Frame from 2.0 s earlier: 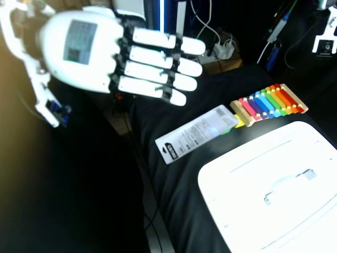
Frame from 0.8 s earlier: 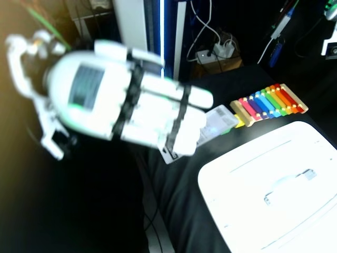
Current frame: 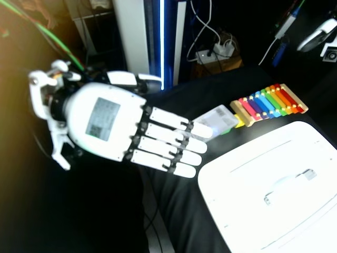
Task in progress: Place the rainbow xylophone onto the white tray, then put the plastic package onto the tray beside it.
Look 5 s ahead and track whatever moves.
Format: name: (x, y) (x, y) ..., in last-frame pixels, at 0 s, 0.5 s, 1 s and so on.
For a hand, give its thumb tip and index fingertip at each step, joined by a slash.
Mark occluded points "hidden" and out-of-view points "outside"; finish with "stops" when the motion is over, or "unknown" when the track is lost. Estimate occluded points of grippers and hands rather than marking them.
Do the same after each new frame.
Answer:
rainbow xylophone: (270, 104) (270, 104) (270, 104) (270, 104) (270, 104) (270, 104) (270, 104) (272, 104) (273, 105) (276, 108) (290, 106)
white tray: (287, 191) (287, 191) (287, 191) (287, 191) (287, 191) (288, 192) (288, 195) (290, 195) (292, 194) (296, 190) (293, 192)
left robot hand: (161, 81)/(212, 133) (160, 86)/(214, 135) (161, 80)/(214, 138) (163, 73)/(216, 138) (165, 73)/(218, 138) (165, 72)/(219, 136) (164, 71)/(221, 133) (165, 70)/(221, 132) (166, 69)/(221, 131) (165, 69)/(221, 127) (166, 69)/(222, 126)
right robot hand: (299, 50)/(336, 95) (276, 61)/(316, 100) (264, 64)/(292, 102) (258, 62)/(277, 103) (255, 71)/(272, 115) (252, 75)/(269, 121) (249, 78)/(266, 124) (251, 85)/(264, 124) (253, 91)/(262, 125) (255, 93)/(263, 125) (268, 94)/(288, 121)

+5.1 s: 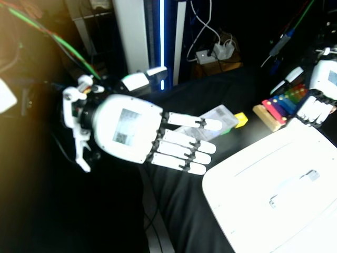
rainbow xylophone: (292, 106) (299, 103) (313, 107) (328, 126) (332, 153) (333, 171) (328, 172) (322, 169) stops
left robot hand: (166, 70)/(222, 125) (166, 71)/(221, 126) (166, 71)/(222, 126) (168, 72)/(227, 124) (170, 74)/(233, 122) (172, 74)/(237, 119) (172, 70)/(238, 115) (173, 68)/(240, 113) (172, 65)/(240, 111) (169, 60)/(240, 108) (166, 56)/(239, 106)
right robot hand: (271, 94)/(293, 121) (276, 92)/(302, 120) (290, 96)/(320, 127) (304, 113)/(336, 146) (310, 135)/(336, 172) (309, 151)/(336, 191) (301, 156)/(336, 199) (296, 157)/(334, 201) (293, 154)/(332, 198) (291, 146)/(334, 190) (289, 139)/(336, 182)

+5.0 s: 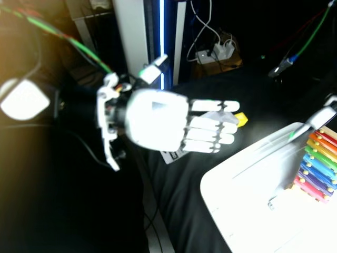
plastic package: (196, 133) (196, 133) (196, 133) (196, 133) (196, 133) (196, 133) (195, 133) (193, 132) (189, 132) stops
green cube: hidden hidden (224, 127) (224, 127) (224, 127) (224, 127) (224, 127) (224, 127) (225, 127) (224, 126) (219, 121)
left robot hand: (166, 56)/(239, 106) (171, 51)/(243, 103) (174, 64)/(239, 112) (180, 80)/(239, 119) (182, 84)/(240, 120) (185, 89)/(240, 121) (186, 98)/(240, 123) (186, 108)/(240, 126) (187, 114)/(236, 129) (188, 115)/(228, 130) (190, 112)/(220, 126)
right robot hand: (289, 139)/(336, 182) (299, 123)/(336, 164) (296, 111)/(336, 155) (293, 104)/(336, 150) (292, 103)/(336, 149) (292, 101)/(336, 148) (291, 102)/(336, 148) (290, 102)/(336, 148) stops

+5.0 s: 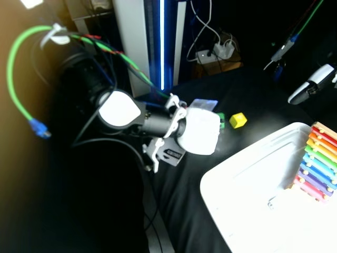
plastic package: (187, 131) (186, 129) (185, 129) (183, 132) (183, 134) (187, 141) (192, 158) (185, 168) stops
left robot hand: (190, 112)/(220, 126) (189, 114)/(217, 125) (187, 114)/(210, 126) (187, 114)/(208, 124) (191, 112)/(211, 122) (202, 110)/(222, 120) (217, 104)/(240, 114) (230, 97)/(257, 108) (212, 96)/(251, 116) (191, 98)/(244, 130) (182, 105)/(236, 138)

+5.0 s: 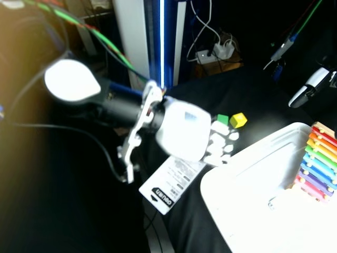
plastic package: (184, 167) (184, 167) (184, 170) (183, 174) (183, 176) (182, 173) (179, 170) (164, 164) (155, 161) stops
white tray: (291, 194) (291, 194) (291, 194) (291, 194) (290, 194) (289, 193) (286, 193) (284, 192) stops
left robot hand: (182, 105)/(236, 138) (179, 117)/(230, 151) (182, 124)/(225, 152) (184, 130)/(221, 153) (187, 136)/(217, 153) (190, 136)/(215, 152) (190, 132)/(214, 149) (194, 125)/(217, 141) (194, 118)/(220, 135) (187, 106)/(231, 134) (177, 97)/(237, 140)

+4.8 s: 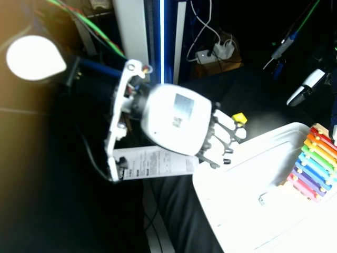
plastic package: (155, 161) (155, 161) (155, 161) (155, 162) (155, 164) (155, 165) (151, 163) (149, 162) (152, 164) (155, 166) (171, 169)
left robot hand: (181, 94)/(244, 136) (170, 102)/(226, 147) (160, 110)/(208, 158) (155, 118)/(203, 160) (152, 127)/(202, 160) (150, 135)/(200, 160) (148, 142)/(188, 161) (148, 148)/(178, 162) (152, 148)/(180, 162) (156, 149)/(183, 161) (177, 144)/(203, 154)

